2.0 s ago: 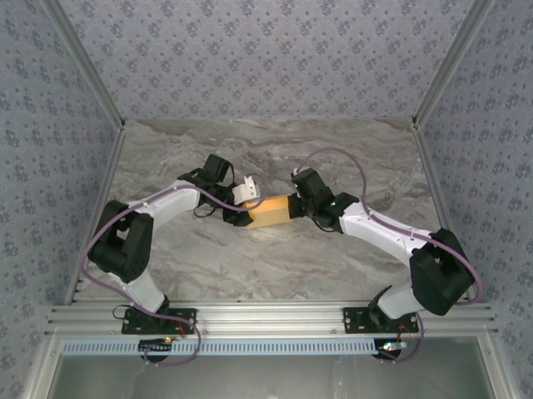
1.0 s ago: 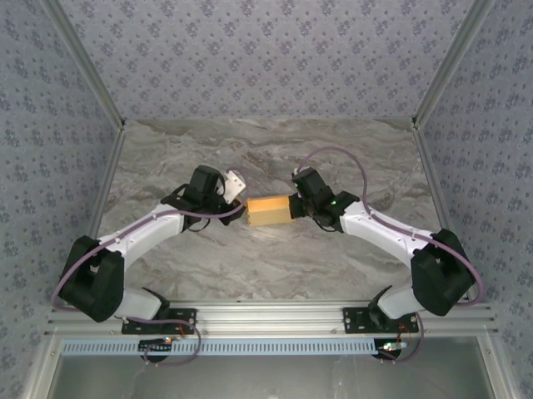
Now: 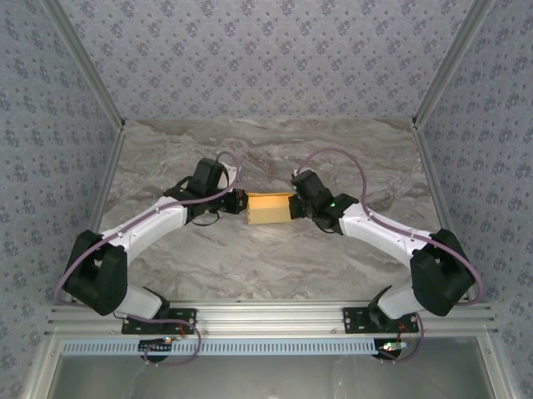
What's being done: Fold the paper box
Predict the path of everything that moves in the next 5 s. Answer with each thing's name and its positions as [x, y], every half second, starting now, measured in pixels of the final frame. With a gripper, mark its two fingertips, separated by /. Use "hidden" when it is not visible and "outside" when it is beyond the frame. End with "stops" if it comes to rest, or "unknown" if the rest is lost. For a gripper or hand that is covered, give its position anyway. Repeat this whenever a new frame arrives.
robot's left gripper: [248, 201]/[248, 201] [250, 202]/[250, 202] [250, 200]/[250, 200] [247, 206]/[247, 206] [239, 208]/[246, 208] [238, 197]/[252, 195] [244, 203]/[256, 201] [246, 206]/[257, 204] stops
robot's right gripper: [298, 200]/[298, 200] [299, 200]/[299, 200] [298, 200]/[299, 200] [298, 200]/[298, 200] [298, 201]/[298, 201] [298, 202]/[298, 201] [298, 202]/[299, 202] [295, 202]/[306, 199] [297, 194]/[311, 193] [296, 197]/[302, 197] [295, 197]/[300, 197]

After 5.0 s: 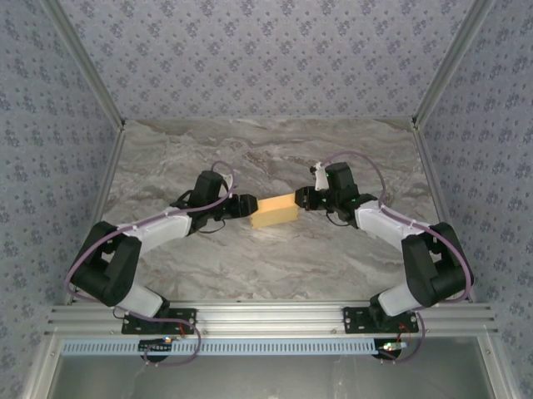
brown cardboard box: [274, 211] [274, 211] [274, 209] [275, 208] [276, 204] [278, 196] [279, 192] [281, 196] [281, 197] [280, 196] [273, 184]
robot's left gripper: [247, 207]/[258, 205] [243, 211]/[253, 208] [248, 208]/[252, 207] [247, 208]/[254, 206] [251, 203]/[256, 201] [253, 186]/[259, 184] [256, 200]/[263, 198] [256, 212]/[266, 210] [252, 202]/[264, 200] [256, 197]/[266, 194] [250, 182]/[260, 179]
robot's right gripper: [295, 197]/[300, 197] [295, 197]/[300, 197] [295, 196]/[300, 196] [293, 199]/[304, 198] [294, 194]/[300, 195] [296, 179]/[301, 179] [298, 200]/[304, 200] [296, 209]/[306, 208] [297, 196]/[311, 196] [293, 194]/[305, 195] [285, 178]/[297, 179]

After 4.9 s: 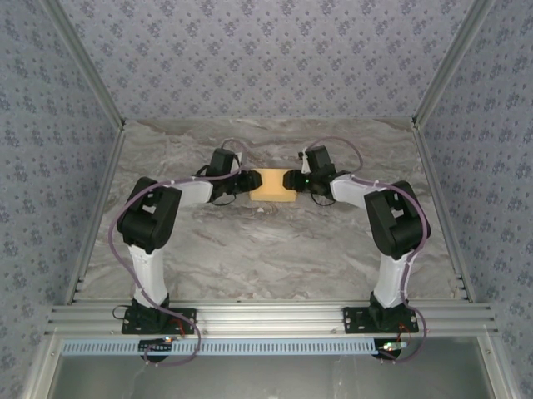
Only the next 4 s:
robot's left gripper: [251, 184]/[261, 181] [237, 177]/[249, 175] [191, 176]/[211, 176] [145, 191]/[171, 184] [152, 196]/[179, 193] stops
robot's right gripper: [286, 181]/[297, 182] [294, 164]/[312, 164] [338, 175]/[366, 174] [368, 188]/[399, 195] [358, 192]/[388, 195] stops

